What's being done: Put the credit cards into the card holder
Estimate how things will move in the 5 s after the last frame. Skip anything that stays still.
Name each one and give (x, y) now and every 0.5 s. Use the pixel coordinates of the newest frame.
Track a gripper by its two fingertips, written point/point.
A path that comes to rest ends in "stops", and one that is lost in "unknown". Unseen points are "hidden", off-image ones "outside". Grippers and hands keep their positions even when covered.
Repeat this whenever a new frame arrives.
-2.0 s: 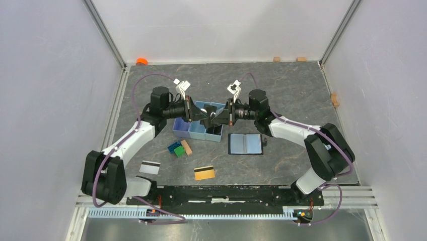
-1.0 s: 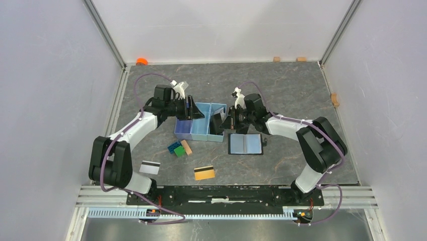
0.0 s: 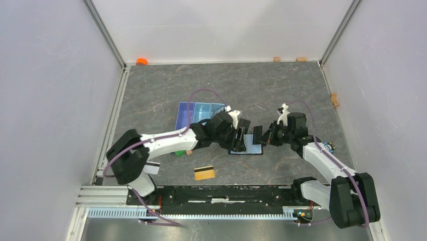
black credit card: (258, 134) (254, 140) (251, 141) (248, 143) (247, 144) (244, 143) (243, 142) (242, 142) (240, 142) (238, 142) (237, 142)
robot's left gripper: (236, 146)/(245, 148) (233, 144)/(243, 146) (227, 142)/(236, 143) (227, 142)/(235, 143) (226, 142)/(232, 142) (226, 142)/(231, 143) (227, 143)/(231, 144) (227, 141)/(234, 142) stops
robot's right gripper: (258, 139)/(258, 139) (256, 144)/(256, 144) (252, 145)/(252, 145) (250, 148)/(250, 148) (248, 148)/(248, 148) (246, 146)/(246, 146) (244, 146)/(244, 147) (248, 139)/(253, 140) (243, 143)/(248, 144) (238, 143)/(243, 143) (235, 140)/(243, 140)

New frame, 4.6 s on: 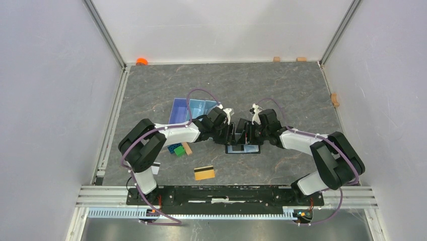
black card holder: (243, 143) (242, 143) (242, 142) (245, 142) (248, 142) (249, 144) (248, 144) (248, 144) (247, 144) (247, 143) (251, 136)
robot's left gripper: (230, 143)/(236, 145) (227, 141)/(236, 143) (226, 137)/(235, 139) (213, 129)/(223, 130) (196, 123)/(206, 125) (200, 130)/(209, 132) (227, 135)/(236, 137) (235, 143)/(242, 144) (236, 147)/(238, 147) (239, 149)/(239, 149) (231, 140)/(239, 143)
robot's right gripper: (238, 143)/(242, 143) (235, 136)/(246, 135) (250, 138)/(262, 135) (263, 134)/(263, 134) (259, 122)/(259, 122) (234, 147)/(243, 143) (249, 125)/(259, 123) (252, 140)/(258, 140) (247, 140)/(252, 140) (242, 141)/(245, 141) (248, 134)/(248, 134)

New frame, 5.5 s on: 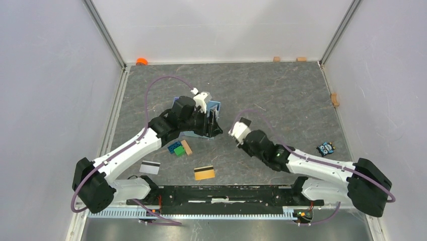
black card holder: (248, 147) (237, 158) (236, 158) (239, 156) (242, 151) stops
robot's left gripper: (212, 128)/(222, 131) (215, 135)/(224, 139) (230, 148)/(237, 151) (237, 148)/(243, 151) (232, 160)/(237, 163) (233, 140)/(242, 144) (226, 146)/(232, 148) (229, 144)/(233, 145) stops
robot's right gripper: (244, 142)/(246, 140) (237, 160)/(247, 151) (237, 177)/(244, 174) (241, 170)/(248, 169) (252, 153)/(259, 152) (245, 150)/(253, 149) (244, 151)/(252, 150) stops

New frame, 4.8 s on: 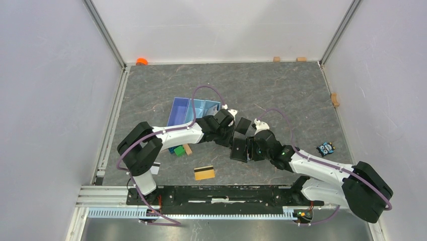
robot's left gripper: (230, 144)/(232, 145) (229, 144)/(231, 145) (230, 143)/(231, 144) (230, 143)/(231, 144) (230, 144)/(230, 144) (235, 144)/(235, 144) (238, 146)/(238, 146) stops

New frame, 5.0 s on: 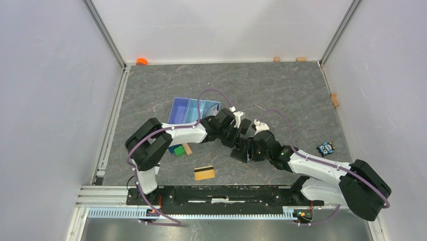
robot's left gripper: (241, 148)/(241, 148) (241, 148)/(241, 148) (241, 148)/(241, 148) (241, 148)/(241, 148) (242, 145)/(242, 145) (245, 132)/(247, 132) (233, 136)/(242, 140) (235, 141)/(241, 144) stops
robot's right gripper: (244, 154)/(252, 153) (244, 154)/(252, 153) (244, 154)/(252, 153) (245, 155)/(253, 154) (245, 151)/(253, 149) (245, 146)/(254, 144) (248, 145)/(257, 143) (251, 145)/(260, 144) stops

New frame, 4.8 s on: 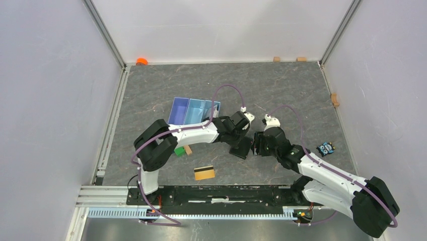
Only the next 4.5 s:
robot's left gripper: (236, 143)/(238, 145) (236, 144)/(238, 145) (237, 144)/(237, 144) (239, 145)/(239, 145) (242, 144)/(242, 144) (238, 147)/(238, 147) (223, 153)/(227, 154) (227, 151)/(234, 153) (231, 148)/(240, 152) (227, 149)/(232, 152)
robot's right gripper: (252, 147)/(261, 146) (252, 147)/(261, 146) (252, 148)/(261, 147) (251, 148)/(261, 147) (251, 150)/(260, 149) (248, 149)/(258, 147) (240, 152)/(249, 147) (242, 150)/(250, 145) (253, 147)/(263, 146) (255, 147)/(265, 145)

